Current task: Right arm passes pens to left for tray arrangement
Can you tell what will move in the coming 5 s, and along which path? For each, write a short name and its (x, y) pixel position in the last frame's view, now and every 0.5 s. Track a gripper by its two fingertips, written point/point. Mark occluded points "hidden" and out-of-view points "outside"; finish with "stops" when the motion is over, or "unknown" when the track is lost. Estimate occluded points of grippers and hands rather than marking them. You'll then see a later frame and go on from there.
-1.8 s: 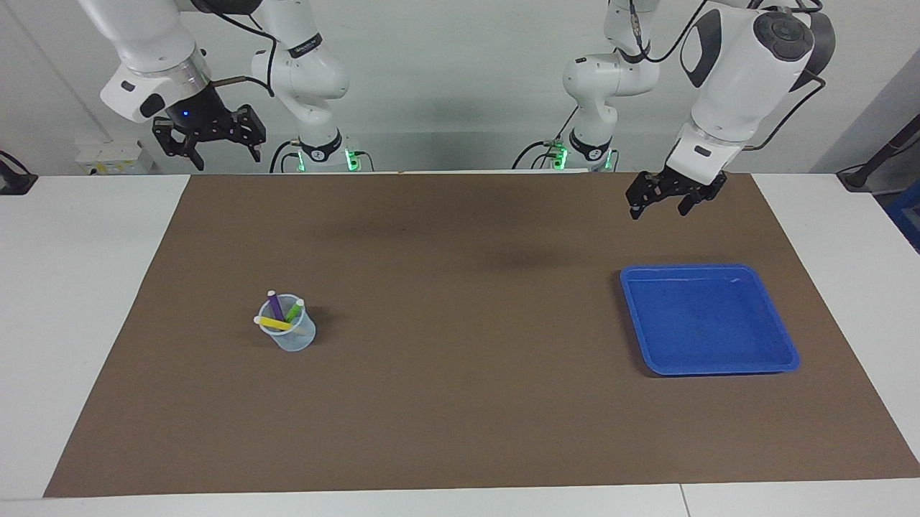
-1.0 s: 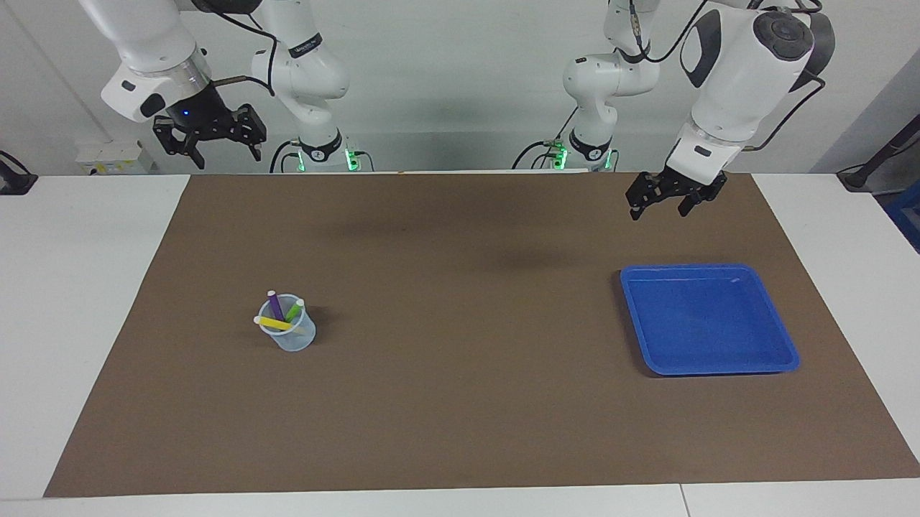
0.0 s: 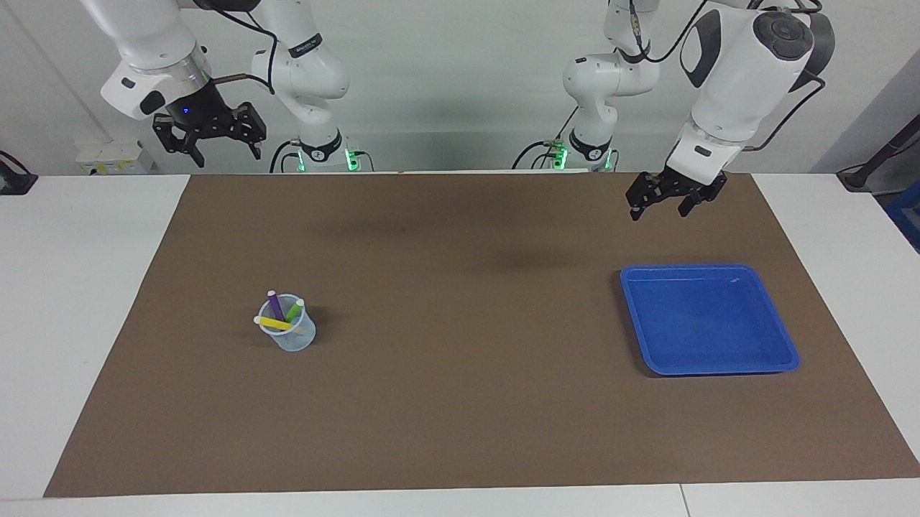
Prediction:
robot's left gripper: (637, 217)/(681, 213) (637, 217)/(681, 213) (637, 217)/(681, 214) (637, 218)/(681, 214) (636, 218)/(681, 214) (636, 218)/(681, 214) (636, 218)/(680, 214) (631, 218)/(674, 212) (631, 221)/(670, 209) (607, 225)/(637, 206) (581, 225)/(606, 202)
robot's right gripper: (204, 163)/(256, 155) (204, 163)/(256, 155) (204, 163)/(256, 155) (204, 163)/(256, 155) (204, 163)/(256, 155) (204, 163)/(256, 156) (191, 166)/(245, 160) (182, 154)/(238, 148) (212, 209)/(263, 199) (258, 279)/(305, 267) (273, 309)/(312, 297)

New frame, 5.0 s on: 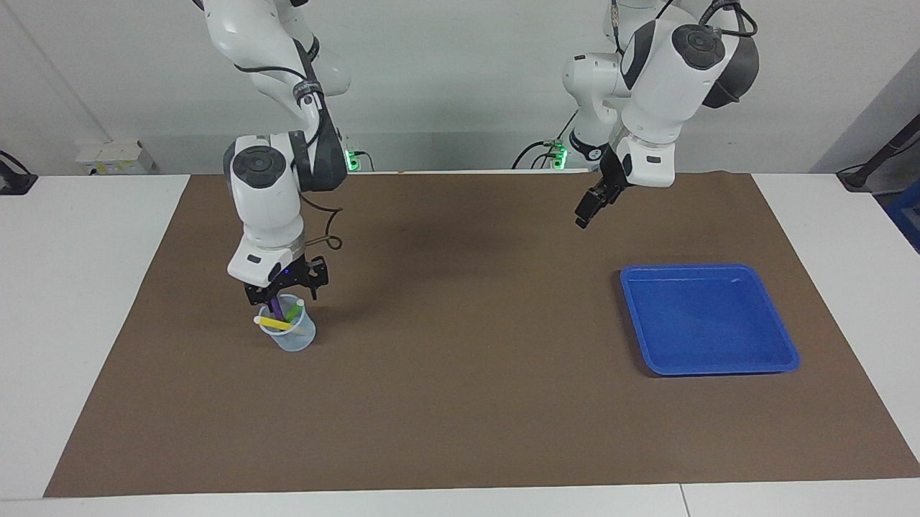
green pen: (292, 317) (292, 317) (292, 317) (288, 315) (283, 310) (278, 288) (316, 278) (354, 267) (404, 270) (444, 272) (450, 271)
robot's left gripper: (581, 225)/(606, 202) (581, 226)/(606, 203) (585, 231)/(609, 209) (586, 232)/(609, 210) (586, 232)/(609, 210) (574, 231)/(591, 206) (546, 226)/(554, 198) (526, 231)/(518, 201) (487, 236)/(468, 208) (466, 258)/(443, 231) (455, 278)/(431, 250)
robot's right gripper: (272, 309)/(312, 297) (284, 311)/(316, 302) (287, 311)/(309, 305) (291, 310)/(303, 307) (286, 306)/(295, 303) (268, 273)/(279, 271) (273, 257)/(282, 255) (324, 256)/(332, 256) (398, 257)/(404, 258) (421, 260)/(427, 261) (428, 259)/(434, 261)

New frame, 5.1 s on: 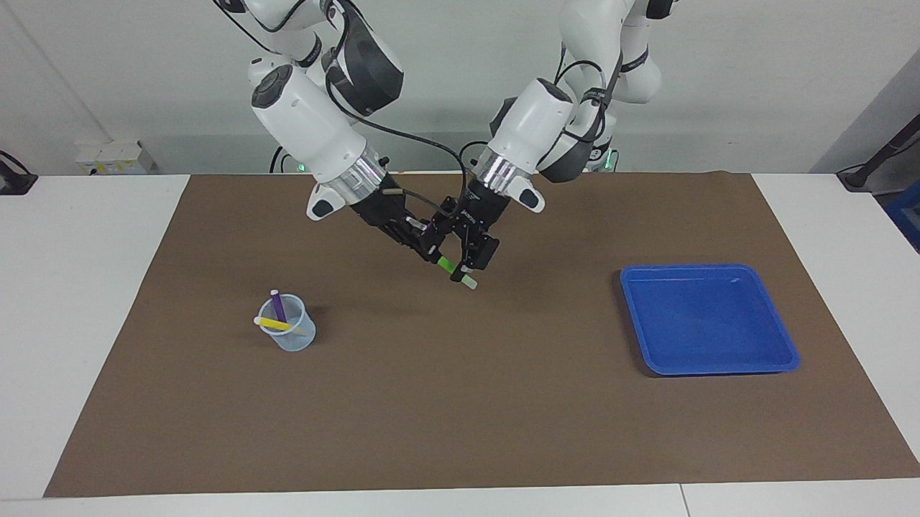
green pen: (451, 270) (451, 269) (451, 269) (452, 269) (453, 270) (457, 269) (470, 270) (495, 271) (532, 270) (598, 273) (650, 277)
robot's left gripper: (454, 281)/(431, 253) (452, 290)/(433, 266) (458, 293)/(443, 272) (461, 292)/(449, 274) (458, 282)/(454, 276) (463, 282)/(460, 275) (470, 284)/(467, 277) (500, 284)/(501, 278) (527, 283)/(530, 278) (607, 284)/(612, 282) (654, 287)/(661, 287)
robot's right gripper: (429, 258)/(435, 260) (431, 257)/(437, 259) (431, 257)/(437, 259) (431, 257)/(437, 259) (432, 259)/(438, 261) (427, 256)/(443, 260) (347, 262)/(386, 264) (265, 281)/(312, 272) (257, 293)/(297, 284) (261, 297)/(289, 291) (263, 297)/(284, 292)

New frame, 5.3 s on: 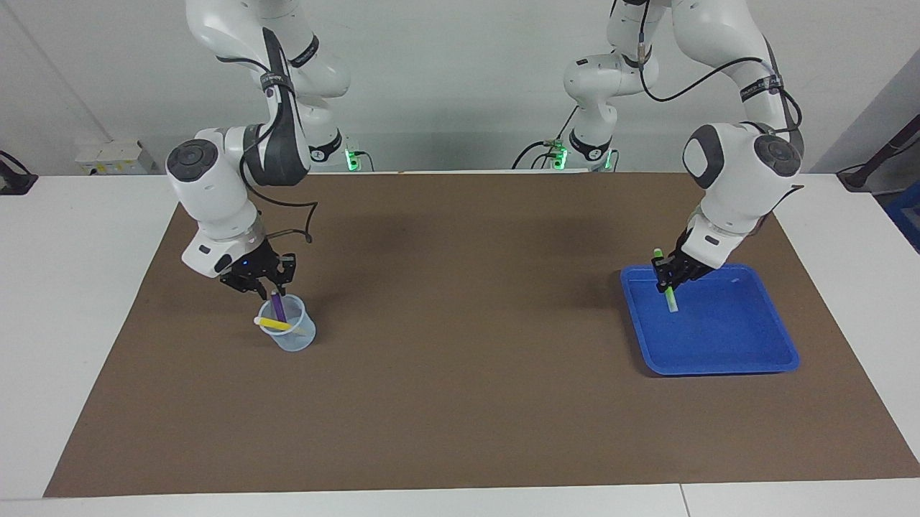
green pen: (667, 281) (660, 305) (661, 310) stops
purple pen: (280, 316) (280, 316) (280, 316) (275, 291) (294, 245) (341, 243) (425, 246) (454, 247) stops
robot's left gripper: (663, 295)/(671, 294) (656, 316)/(663, 315) (657, 322)/(664, 321) (654, 323)/(666, 322) (654, 318)/(672, 316) (658, 308)/(679, 303) (623, 293)/(642, 282) (571, 269)/(585, 252) (510, 264)/(514, 241) (452, 262)/(452, 238) (458, 259)/(458, 240)
robot's right gripper: (266, 296)/(283, 293) (270, 297)/(279, 295) (267, 294)/(276, 293) (251, 249)/(260, 247) (275, 216)/(283, 214) (331, 213)/(337, 212) (415, 215)/(420, 216) (445, 216)/(450, 217) stops

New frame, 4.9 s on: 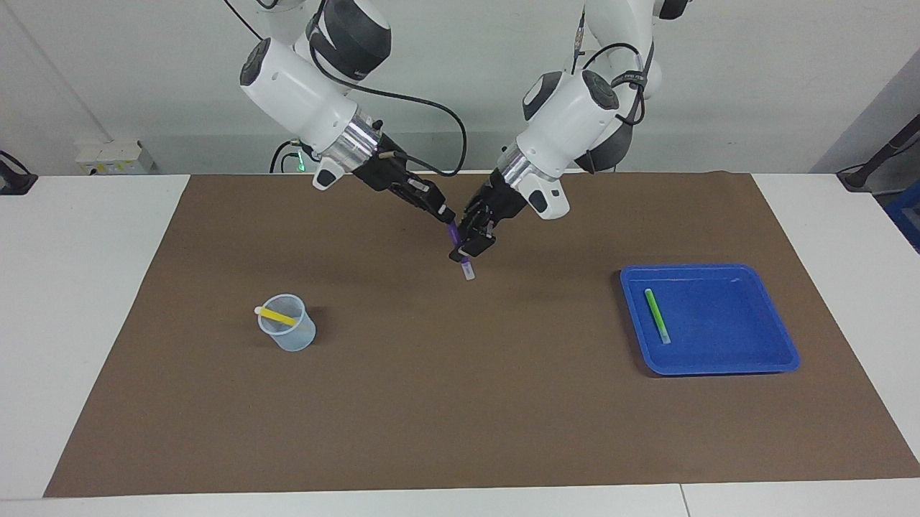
purple pen: (460, 247) (460, 247) (459, 247) (460, 246) (478, 246) (514, 245) (625, 262) (688, 276) (723, 296) (705, 321) (700, 323)
robot's left gripper: (455, 260)/(455, 240) (460, 257)/(460, 241) (459, 254)/(458, 247) (458, 254)/(458, 248) (477, 253)/(479, 248) (546, 256)/(550, 251) (627, 269)/(633, 267) (688, 276)/(695, 275) (720, 296)/(728, 295) (702, 325)/(709, 325) (698, 326)/(706, 325)
robot's right gripper: (446, 218)/(451, 219) (446, 218)/(451, 219) (445, 219)/(450, 220) (441, 220)/(448, 222) (413, 221)/(441, 227) (310, 245)/(349, 243) (241, 278)/(281, 270) (242, 311)/(278, 305) (247, 316)/(273, 312) (255, 315)/(270, 313) (259, 314)/(267, 313)

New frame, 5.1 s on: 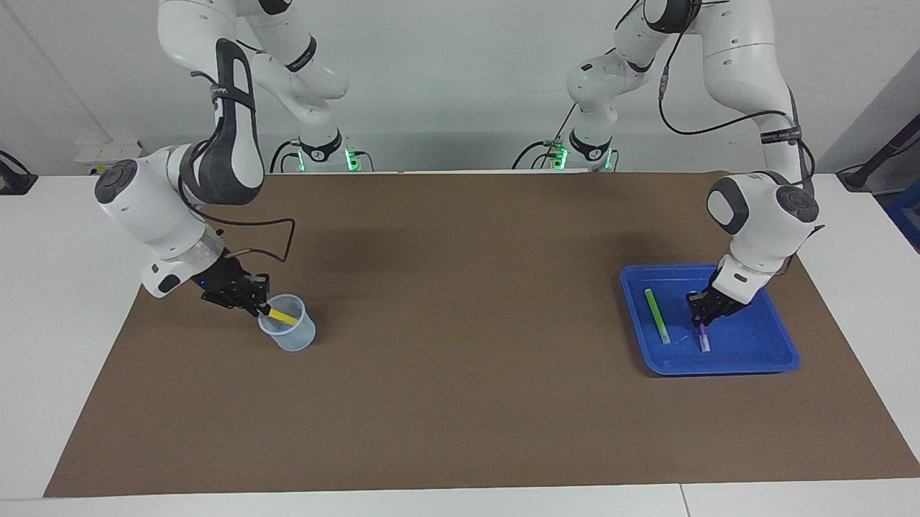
yellow pen: (285, 317) (285, 298) (309, 268) (389, 260) (441, 260) (488, 260) stops
robot's left gripper: (697, 325)/(705, 325) (691, 322)/(710, 321) (692, 303)/(711, 299) (633, 289)/(647, 276) (578, 281)/(584, 262) (529, 287)/(524, 265) (496, 287)/(488, 266) (497, 289)/(490, 268) (500, 282)/(494, 261) (485, 275)/(482, 255) (481, 267)/(480, 260)
robot's right gripper: (259, 314)/(267, 312) (255, 293)/(264, 291) (272, 254)/(280, 253) (366, 246)/(374, 246) (423, 243)/(429, 244) (464, 242)/(470, 243) stops

